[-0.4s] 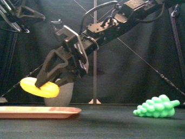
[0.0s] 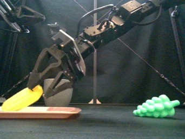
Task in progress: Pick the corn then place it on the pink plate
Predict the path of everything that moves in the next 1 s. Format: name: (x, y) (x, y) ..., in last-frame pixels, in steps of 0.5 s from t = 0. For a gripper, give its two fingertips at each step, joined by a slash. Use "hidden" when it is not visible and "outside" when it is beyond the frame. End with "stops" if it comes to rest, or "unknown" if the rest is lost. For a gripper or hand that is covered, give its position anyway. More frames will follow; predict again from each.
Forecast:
yellow corn cob: (23, 99) (13, 104) (13, 104)
right gripper: (29, 89)/(44, 97) (66, 45)/(72, 59) (110, 17)/(107, 31)

